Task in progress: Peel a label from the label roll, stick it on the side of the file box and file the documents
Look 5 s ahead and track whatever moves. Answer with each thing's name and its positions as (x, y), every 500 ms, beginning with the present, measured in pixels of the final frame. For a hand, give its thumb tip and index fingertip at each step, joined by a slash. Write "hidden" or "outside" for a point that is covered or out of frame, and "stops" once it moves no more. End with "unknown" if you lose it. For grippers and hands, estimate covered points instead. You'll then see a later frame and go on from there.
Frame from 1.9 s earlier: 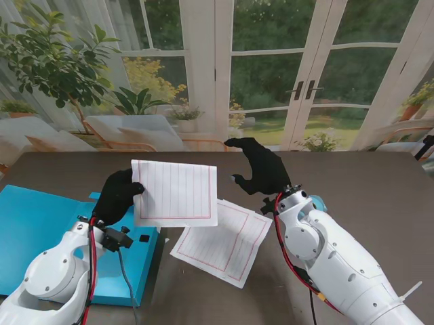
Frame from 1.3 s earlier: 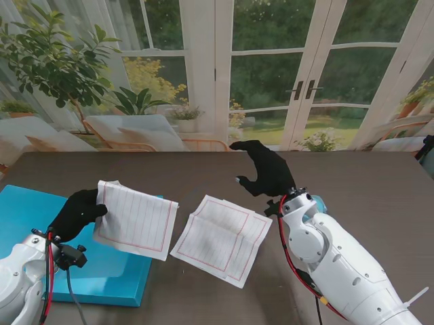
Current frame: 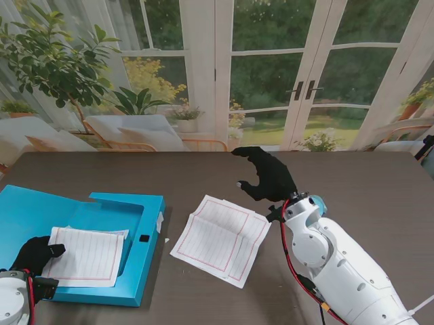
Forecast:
red-lined paper sheet: (87, 255) (85, 251) (94, 246) (97, 245) (102, 244) stops
left hand: (64, 249)/(62, 241) (64, 250)/(61, 241) (72, 243)/(68, 236) (76, 245)/(69, 239) (83, 241)/(73, 237) (83, 237)/(71, 230) (93, 225)/(86, 213) (120, 214)/(124, 196) (147, 212)/(156, 190) (163, 216)/(175, 194) (168, 217)/(182, 196)
right hand: (238, 183)/(232, 152) (237, 186)/(231, 155) (239, 188)/(233, 157) (240, 188)/(234, 159) (239, 189)/(234, 159) (239, 191)/(233, 162) (239, 197)/(231, 170) (241, 208)/(231, 182) (246, 217)/(236, 192) (257, 228)/(247, 205) (263, 237)/(255, 213)

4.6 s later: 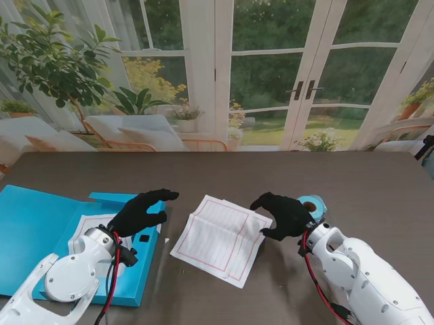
right hand: (261, 231)/(250, 209) (264, 239)/(257, 215) (265, 246)/(261, 220) (262, 248)/(259, 223) (260, 250)/(257, 225) (260, 248)/(258, 227) (260, 247)/(257, 229) (259, 242)/(256, 230) (258, 239)/(255, 232) (257, 234)/(254, 229) (256, 229)/(254, 224)

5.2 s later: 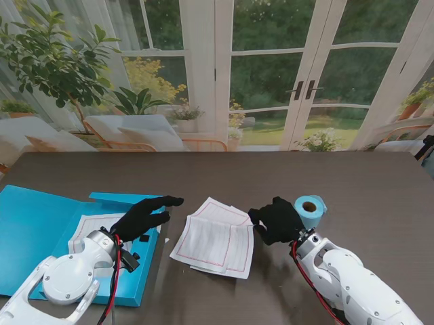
red-lined paper sheet: (228, 240) (231, 242) (234, 244) (235, 244) (252, 242) (252, 235) (248, 225) (244, 214) (237, 204) (224, 195) (219, 192)
left hand: (169, 215)/(183, 200) (168, 214)/(182, 200) (168, 214)/(181, 200) (167, 213)/(181, 199) (170, 211)/(182, 198) (171, 212)/(184, 199) (179, 210)/(189, 199) (187, 209)/(195, 199) (195, 207)/(201, 198) (199, 204)/(205, 194) (198, 199)/(201, 189)
right hand: (256, 227)/(254, 222) (257, 224)/(256, 219) (259, 221)/(258, 216) (260, 218)/(259, 213) (264, 208)/(262, 202) (264, 200)/(262, 194) (262, 190)/(261, 184) (260, 179)/(260, 173) (256, 169)/(256, 163) (246, 160)/(247, 155) (242, 159)/(243, 153)

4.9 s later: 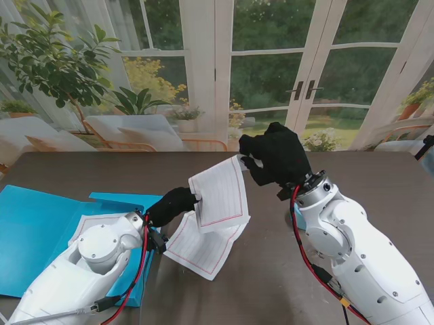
red-lined paper sheet: (220, 193) (218, 189) (212, 188) (210, 188) (208, 192) (196, 192) (164, 200) (124, 221) (98, 238) (90, 241) (92, 242)
left hand: (199, 199)/(202, 190) (197, 197)/(196, 185) (193, 194)/(191, 181) (186, 191)/(184, 179) (180, 194)/(179, 181) (167, 193)/(165, 180) (135, 199)/(134, 185) (98, 220)/(95, 207) (76, 236)/(71, 226) (70, 240)/(64, 231) (75, 242)/(68, 232)
right hand: (242, 158)/(243, 152) (242, 162)/(243, 155) (241, 165)/(243, 157) (244, 167)/(243, 158) (246, 168)/(237, 151) (245, 175)/(238, 144) (246, 178)/(239, 144) (246, 180)/(239, 149) (243, 185)/(236, 154) (242, 189)/(235, 160) (242, 193)/(235, 164)

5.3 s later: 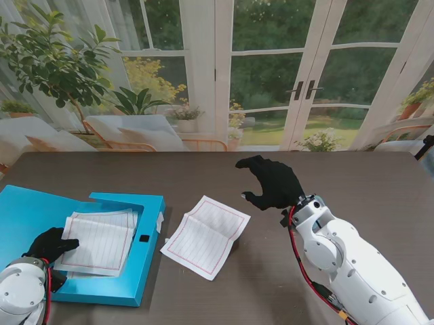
left hand: (79, 243)/(71, 232) (82, 241)/(71, 230) (79, 238)/(66, 228) (88, 227)/(82, 212) (117, 216)/(120, 192) (141, 214)/(149, 187) (154, 215)/(164, 188) (163, 216)/(173, 188) stops
right hand: (242, 195)/(235, 166) (241, 196)/(235, 167) (241, 196)/(235, 167) (240, 198)/(234, 170) (240, 200)/(233, 173) (238, 210)/(231, 183) (236, 227)/(229, 198) (235, 239)/(227, 210) (235, 245)/(226, 216) (233, 246)/(224, 218) (231, 243)/(221, 219)

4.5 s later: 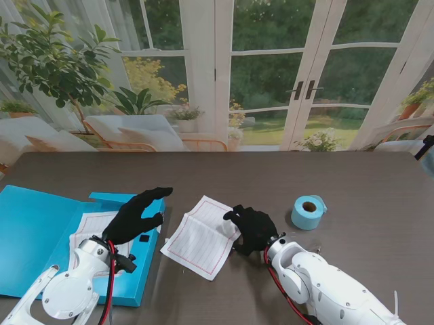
red-lined paper sheet: (205, 237) (205, 236) (204, 234) (200, 235) (197, 234) (199, 232) (204, 229) (209, 215) (209, 199) (205, 195) (201, 197)
left hand: (162, 217)/(172, 190) (162, 217)/(172, 190) (162, 217)/(172, 191) (162, 217)/(173, 191) (162, 216)/(173, 192) (162, 214)/(172, 192) (164, 210)/(173, 193) (166, 207)/(176, 195) (171, 199)/(179, 190) (174, 197)/(180, 188) (177, 198)/(177, 187)
right hand: (233, 246)/(224, 218) (231, 243)/(221, 219) (229, 241)/(219, 221) (226, 236)/(218, 224) (223, 228)/(218, 223) (224, 215)/(220, 211) (227, 204)/(223, 200) (233, 189)/(229, 185) (238, 173)/(233, 169) (237, 168)/(230, 164) (234, 170)/(226, 166)

